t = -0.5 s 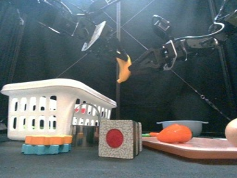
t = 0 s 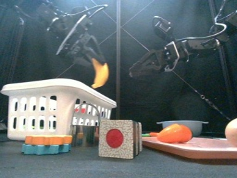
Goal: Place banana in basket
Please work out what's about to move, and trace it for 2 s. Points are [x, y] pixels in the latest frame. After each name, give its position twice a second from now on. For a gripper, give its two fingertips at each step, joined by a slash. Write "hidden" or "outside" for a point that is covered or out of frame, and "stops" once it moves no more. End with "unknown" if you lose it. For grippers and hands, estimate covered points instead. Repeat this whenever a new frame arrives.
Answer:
yellow banana: [101, 72] [63, 86] [38, 123] [37, 125] [37, 127]
left gripper: [104, 64]/[97, 65] [69, 77]/[60, 78] [67, 78]/[53, 83] [68, 78]/[54, 83] [69, 78]/[55, 83]

